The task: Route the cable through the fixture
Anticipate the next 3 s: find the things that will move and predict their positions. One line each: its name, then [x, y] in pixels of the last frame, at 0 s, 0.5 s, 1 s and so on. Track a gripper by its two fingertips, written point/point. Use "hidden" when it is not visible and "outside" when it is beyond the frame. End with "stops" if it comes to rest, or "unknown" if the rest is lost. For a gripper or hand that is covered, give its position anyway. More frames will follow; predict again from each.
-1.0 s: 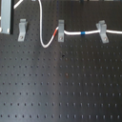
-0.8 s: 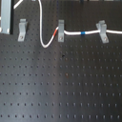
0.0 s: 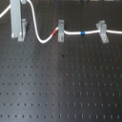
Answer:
white cable with red and blue bands: [53, 35] [56, 29] [57, 26] [56, 27] [57, 27] [57, 26] [58, 26]
robot gripper: [24, 3]/[23, 1] [17, 7]/[17, 4] [17, 14]/[16, 12] [18, 18]/[17, 16] [16, 22]/[15, 20] [16, 27]/[14, 25] [15, 30]/[14, 28]

